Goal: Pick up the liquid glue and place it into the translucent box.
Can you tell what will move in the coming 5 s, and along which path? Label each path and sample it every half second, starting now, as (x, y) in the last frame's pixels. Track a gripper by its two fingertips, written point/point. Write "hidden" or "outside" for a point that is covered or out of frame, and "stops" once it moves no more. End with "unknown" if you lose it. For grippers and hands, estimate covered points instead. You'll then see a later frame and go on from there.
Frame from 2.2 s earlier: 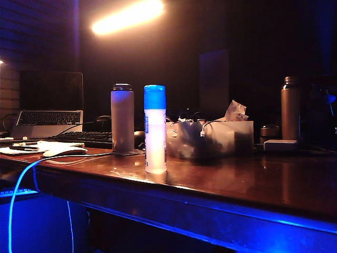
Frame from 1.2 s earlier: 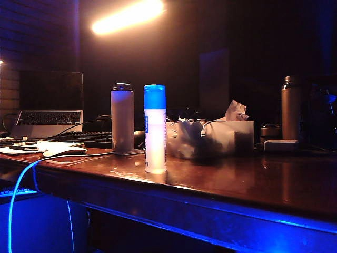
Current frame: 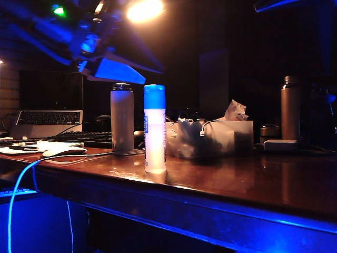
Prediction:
white liquid glue bottle with blue cap: (155, 129) (155, 129) (155, 129) (155, 129) (155, 129) (155, 129) (160, 116) (178, 73) (198, 75) (207, 99) (204, 109)
robot's left gripper: (139, 82)/(156, 73) (132, 86)/(160, 81) (141, 104)/(170, 99) (144, 106)/(174, 100) (146, 107)/(175, 99) (151, 106)/(169, 101) (154, 103)/(168, 100) (169, 38)/(183, 32) (196, 51)/(208, 45) (199, 82)/(211, 78) (197, 85)/(212, 80)
robot's right gripper: (258, 12)/(258, 12) (256, 11)/(256, 11) (257, 13)/(257, 13) (256, 12)/(256, 12) (256, 12)/(256, 12) (256, 12)/(256, 12) (256, 12)/(256, 12) (255, 11)/(255, 11) outside stops

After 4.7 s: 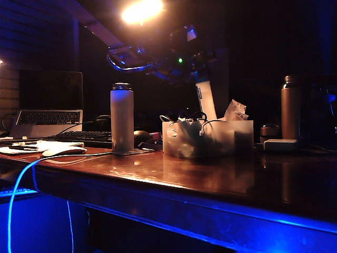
white liquid glue bottle with blue cap: (207, 100) (201, 118) (201, 128) stops
robot's left gripper: (199, 78)/(210, 75) (197, 83)/(213, 79) (194, 80)/(212, 75) outside outside outside outside outside (103, 88)/(103, 88) (83, 77)/(83, 77) (16, 66)/(17, 66)
robot's right gripper: outside outside outside (270, 5)/(270, 5) outside outside outside outside stops

